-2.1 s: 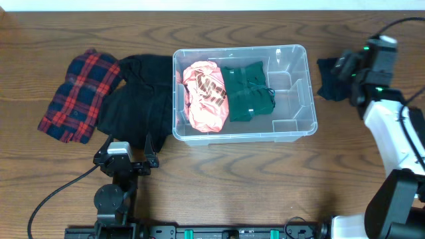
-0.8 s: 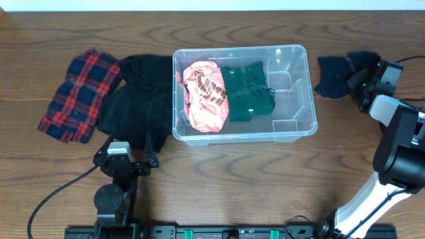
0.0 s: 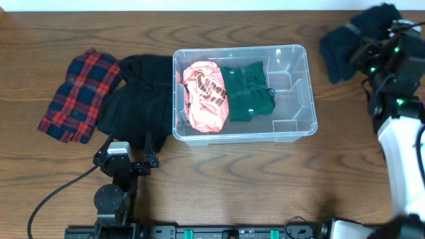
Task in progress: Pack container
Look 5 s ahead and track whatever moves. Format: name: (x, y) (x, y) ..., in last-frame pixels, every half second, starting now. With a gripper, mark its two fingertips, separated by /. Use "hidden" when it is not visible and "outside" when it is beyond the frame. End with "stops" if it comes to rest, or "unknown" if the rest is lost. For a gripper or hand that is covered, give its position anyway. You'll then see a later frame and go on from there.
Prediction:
navy folded garment: (357, 41) (282, 65) (269, 88) (268, 96) (271, 98) (276, 99) stops
robot's right gripper: (363, 39)/(364, 39) (288, 65)/(289, 64) (274, 83)/(275, 83) (277, 92)/(277, 92) (285, 85)/(295, 80) (266, 83)/(281, 74) (260, 80)/(260, 80) (276, 82)/(276, 82) (274, 90)/(274, 90) (268, 99)/(268, 99) (276, 72)/(280, 72)

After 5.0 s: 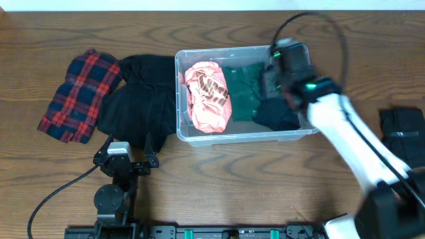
small black taped garment: (404, 137) (404, 137) (404, 137) (404, 137) (402, 133) (347, 53) (251, 72) (242, 90) (233, 108) (229, 115) (229, 115)
robot's right gripper: (276, 72)/(280, 72) (377, 83)/(383, 85) (396, 119)/outside (378, 129)/(410, 144) (393, 131)/(395, 132) (338, 58)/(341, 57) (259, 85)/(261, 83) (243, 108)/(244, 106) (232, 121)/(242, 102) (228, 122)/(242, 95) (262, 80)/(291, 61)

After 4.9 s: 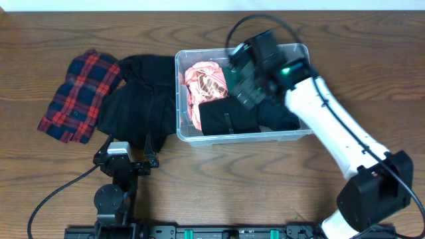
robot's left gripper: (111, 136)/(147, 134) (111, 136)/(147, 134) (111, 136)/(147, 134) (111, 136)/(147, 134) (98, 127)/(137, 124) (79, 109)/(126, 105) (103, 49)/(142, 60) (127, 65)/(159, 78) (135, 80)/(164, 86) (155, 89)/(175, 94) (161, 79)/(177, 83)
robot's right gripper: (246, 88)/(272, 65) (331, 65)/(368, 63) (353, 67)/(391, 71) stops

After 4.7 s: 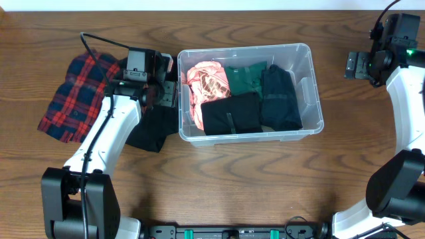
red and navy plaid garment: (80, 96) (80, 96) (80, 96) (80, 96) (80, 96) (79, 96) (73, 97) (66, 98) (64, 99) stops
robot's left gripper: (157, 87)/(176, 91) (164, 79)/(180, 84) (154, 77)/(171, 82) (121, 72)/(143, 79) (110, 79)/(132, 84) (109, 84)/(120, 85) (110, 83)/(112, 83) (94, 92)/(96, 92) (89, 86)/(98, 85) (97, 73)/(119, 73) (107, 88)/(132, 88)

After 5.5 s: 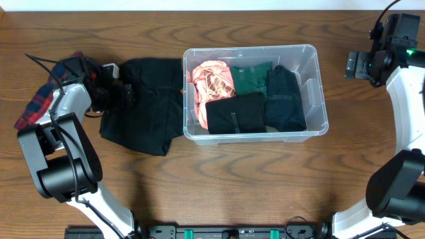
large black garment: (145, 106) (145, 108) (145, 108) (136, 95) (138, 69) (175, 47) (228, 54) (253, 74) (256, 86) (256, 91) (257, 93)
robot's left gripper: (115, 101)/(138, 99) (122, 103)/(138, 101) (131, 101)/(133, 101) (123, 92)/(124, 92) (108, 59)/(109, 59) (151, 34)/(153, 36) (204, 41)/(205, 43) (234, 58)/(234, 60) (239, 70)/(239, 72) (239, 78)/(240, 80) (245, 83)/(246, 85)

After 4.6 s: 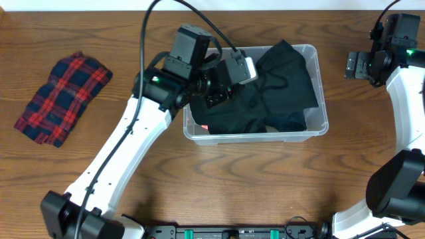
robot's left gripper: (241, 80)/(242, 82) (247, 84)/(247, 86) (251, 88)/(251, 90) (251, 88)/(252, 90) (253, 89)/(253, 90) (251, 62)/(258, 95) (247, 48)/(252, 58) (237, 42)/(241, 49) (227, 65)/(231, 71) (227, 56)/(231, 62) (224, 67)/(229, 72)

